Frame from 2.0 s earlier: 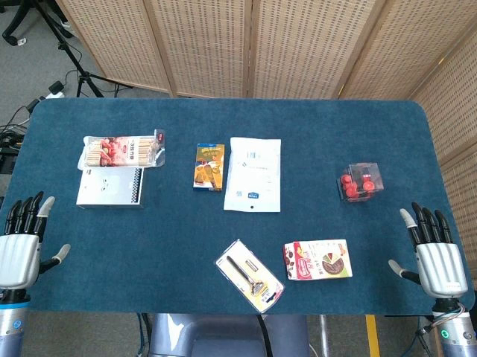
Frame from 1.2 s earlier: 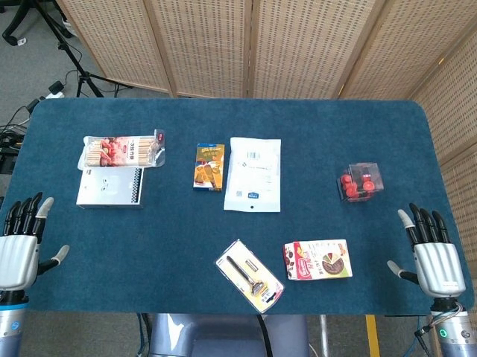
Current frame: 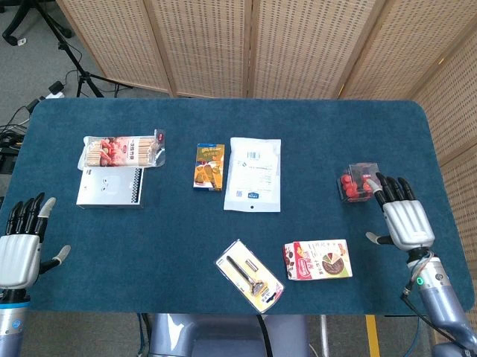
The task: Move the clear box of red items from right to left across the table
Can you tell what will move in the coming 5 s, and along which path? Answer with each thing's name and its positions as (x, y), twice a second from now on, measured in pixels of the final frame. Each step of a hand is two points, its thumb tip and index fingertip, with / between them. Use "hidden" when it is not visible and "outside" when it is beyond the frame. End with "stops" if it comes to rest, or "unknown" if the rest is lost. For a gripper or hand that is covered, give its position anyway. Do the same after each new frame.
clear box of red items: (360, 182) (360, 182) (360, 182) (360, 182) (360, 182) (357, 182) (342, 184) (317, 185) (281, 199) (249, 214) (223, 220)
left robot hand: (69, 248)/(54, 199) (66, 245)/(49, 197) (66, 245)/(51, 197) (68, 246)/(55, 199) (72, 248)/(60, 200) (70, 248)/(57, 200) (70, 248)/(56, 200) (72, 250)/(60, 202) (75, 252)/(64, 203) (77, 253)/(67, 204) (78, 253)/(68, 205)
right robot hand: (367, 234)/(368, 180) (352, 206)/(348, 155) (360, 205)/(359, 157) (359, 202)/(359, 157) (359, 200)/(359, 156) (357, 197)/(362, 161) (342, 198)/(346, 162) (319, 200)/(319, 162) (285, 214)/(279, 176) (255, 230)/(246, 191) (231, 235)/(219, 195)

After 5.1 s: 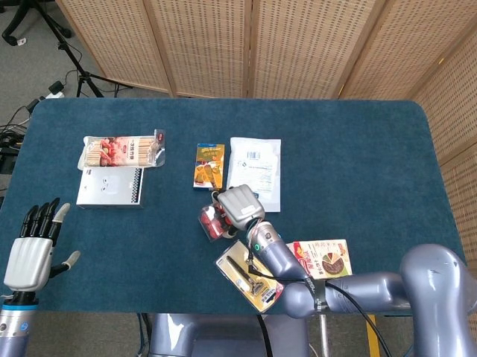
clear box of red items: (218, 221) (214, 229) (214, 230) (215, 229) (215, 229) (215, 229) (215, 229) (215, 229) (215, 229) (215, 229) (219, 231)
left robot hand: (78, 253)/(69, 205) (77, 252)/(67, 205) (76, 252)/(66, 203) (77, 252)/(67, 204) (81, 254)/(72, 206) (85, 254)/(78, 207) (103, 244)/(104, 194) (135, 229)/(151, 183) (171, 216)/(205, 179) (185, 226)/(224, 191) (198, 237)/(239, 203)
right robot hand: (226, 236)/(214, 196) (220, 243)/(206, 204) (227, 243)/(209, 196) (259, 228)/(245, 178) (320, 221)/(316, 167) (380, 249)/(392, 195) (386, 259)/(400, 206) (392, 256)/(411, 203) (401, 254)/(425, 200) (405, 253)/(429, 200) (406, 252)/(432, 199)

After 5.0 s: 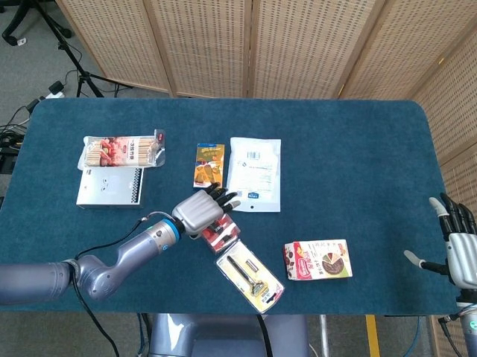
clear box of red items: (219, 231) (224, 233) (223, 228) (203, 211) (170, 188) (129, 174) (72, 165) (37, 169) (26, 177) (26, 180) (34, 183)
left robot hand: (198, 237)/(239, 203) (206, 243)/(241, 214) (206, 239)/(237, 212) (185, 223)/(213, 193) (152, 202)/(176, 167) (111, 188)/(131, 154) (54, 183)/(70, 144) (19, 188)/(33, 148) (8, 196)/(21, 156) (10, 200)/(21, 160) (20, 201)/(30, 162)

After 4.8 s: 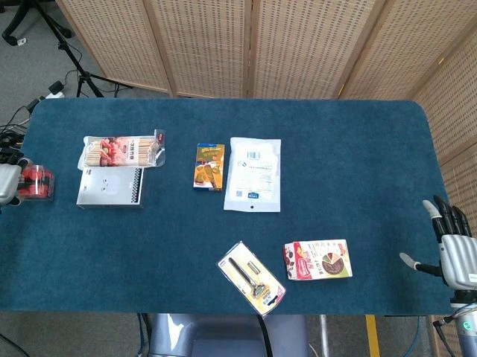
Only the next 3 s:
left robot hand: (19, 201)/(30, 162) (21, 202)/(29, 162) (22, 201)/(28, 161) (25, 199)/(28, 152) (45, 197)/(49, 146) (65, 210)/(67, 158) (76, 233)/(74, 182)
right robot hand: (401, 254)/(425, 202) (401, 254)/(425, 201) (400, 254)/(424, 200) (400, 253)/(423, 200) (398, 254)/(421, 201) (394, 256)/(413, 204) (390, 260)/(402, 208)

